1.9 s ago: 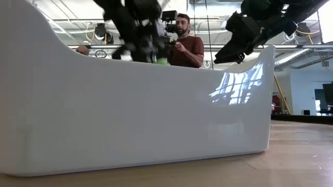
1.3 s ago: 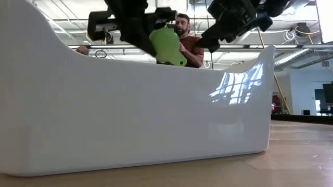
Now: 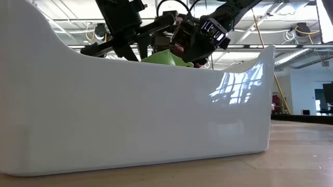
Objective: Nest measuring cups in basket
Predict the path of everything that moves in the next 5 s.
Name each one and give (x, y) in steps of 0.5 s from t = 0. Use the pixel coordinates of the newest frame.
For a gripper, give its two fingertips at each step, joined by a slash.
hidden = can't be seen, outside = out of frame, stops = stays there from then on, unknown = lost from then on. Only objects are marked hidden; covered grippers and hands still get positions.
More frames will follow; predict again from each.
robot's right gripper: (183, 62)/(173, 74) (180, 67)/(175, 73) (181, 65)/(176, 71) (181, 58)/(173, 71) (181, 61)/(176, 69) (181, 66)/(176, 73) (180, 68)/(176, 73) (182, 66)/(177, 74) (180, 59)/(174, 66) (171, 72)/(169, 72) (171, 73)/(171, 73)

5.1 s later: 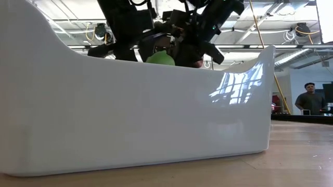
green measuring cup: (162, 64) (197, 70) (225, 79) hidden hidden hidden hidden hidden hidden hidden hidden
nested red and teal measuring cups: (250, 108) (250, 108) (250, 108) (250, 108) (252, 108) (255, 107) stops
robot's left gripper: (154, 74)/(147, 78) (159, 55)/(154, 59) (163, 54)/(159, 57) (166, 53)/(162, 56) (166, 53)/(163, 56) (166, 53)/(163, 56) (134, 68)/(132, 69) (90, 95)/(88, 95) (79, 112)/(77, 112) (78, 123)/(77, 124) (87, 111)/(87, 111)
robot's right gripper: (173, 71)/(173, 71) (211, 67)/(211, 67) (237, 76)/(237, 76) (247, 86)/(247, 86) (250, 95)/(249, 94) (254, 94)/(248, 88) (245, 58)/(242, 59) (241, 55)/(238, 58) (240, 55)/(237, 58) (239, 56)/(236, 58) (232, 52)/(231, 55)

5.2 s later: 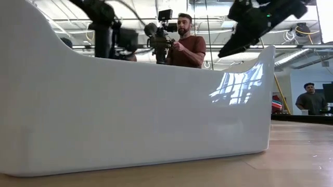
blue measuring cup: hidden hidden hidden hidden hidden hidden hidden (178, 71) (206, 71) hidden (262, 98)
robot's left gripper: (105, 96)/(105, 96) (132, 81)/(132, 81) (151, 79)/(151, 78) (155, 77)/(155, 77) (157, 76)/(158, 75) (157, 76)/(158, 75) (152, 77)/(154, 76) (146, 62)/(148, 60) (149, 55)/(150, 52) (152, 53)/(153, 49) (131, 65)/(131, 62)
robot's right gripper: (220, 52)/(219, 55) (181, 50)/(184, 53) (174, 65)/(177, 67) (170, 63)/(173, 67) (171, 67)/(173, 69) (172, 69)/(173, 69) (174, 71)/(175, 71) (190, 68)/(190, 69) (240, 55)/(237, 59) (258, 83)/(256, 86) (263, 81)/(257, 87)

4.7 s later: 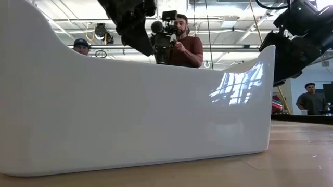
robot's left gripper: (151, 54)/(152, 50) (117, 67)/(115, 64) (15, 69)/outside outside outside outside outside outside (16, 87)/(16, 86) (75, 71)/(75, 71) (81, 71)/(81, 71)
robot's right gripper: (260, 84)/(257, 87) (263, 80)/(256, 87) (254, 68)/(248, 77) (252, 65)/(246, 74) (251, 66)/(246, 74) (251, 66)/(245, 74) (251, 66)/(245, 75) (251, 67)/(246, 75) (266, 83)/(261, 92) (268, 92)/(263, 101) (252, 98)/(249, 102)

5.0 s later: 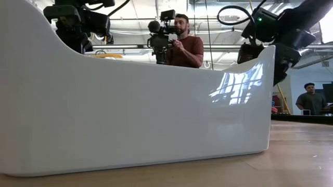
yellow measuring cup: (97, 60) (106, 59) (118, 54) (134, 56) (152, 65) (161, 68) (161, 67) (162, 67) (162, 67) (165, 69) (177, 69)
robot's left gripper: (81, 71)/(81, 71) (92, 70)/(92, 70) (109, 66)/(109, 65) (126, 64)/(125, 64) (138, 78)/(138, 78) (146, 79)/(146, 79) (150, 77)/(150, 77) (150, 78)/(150, 77) (150, 80)/(150, 78) (150, 80)/(150, 79) (146, 78)/(146, 77)
robot's right gripper: (252, 98)/(249, 102) (227, 94)/(224, 97) (232, 84)/(229, 89) (232, 88)/(228, 93) (199, 59)/(195, 65) (179, 64)/(175, 69) (175, 65)/(172, 70) (175, 67)/(173, 70) (175, 68)/(173, 70) (178, 71)/(176, 73) (188, 71)/(186, 73)

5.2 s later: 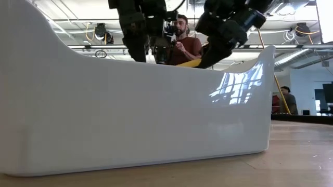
robot's left gripper: (145, 69)/(144, 68) (152, 54)/(151, 53) (158, 51)/(158, 50) (179, 64)/(179, 63) (197, 81)/(197, 80) (205, 91)/(205, 91) (208, 92)/(208, 92) (198, 97)/(199, 97) (203, 95)/(203, 95) (204, 94)/(204, 94) (187, 98)/(187, 98)
robot's right gripper: (199, 69)/(196, 71) (234, 79)/(231, 80) (235, 86)/(230, 88) (243, 68)/(234, 73) (249, 94)/(248, 95) (241, 108)/(241, 108) (231, 105)/(231, 105) (234, 106)/(233, 106) (229, 106)/(229, 106) stops

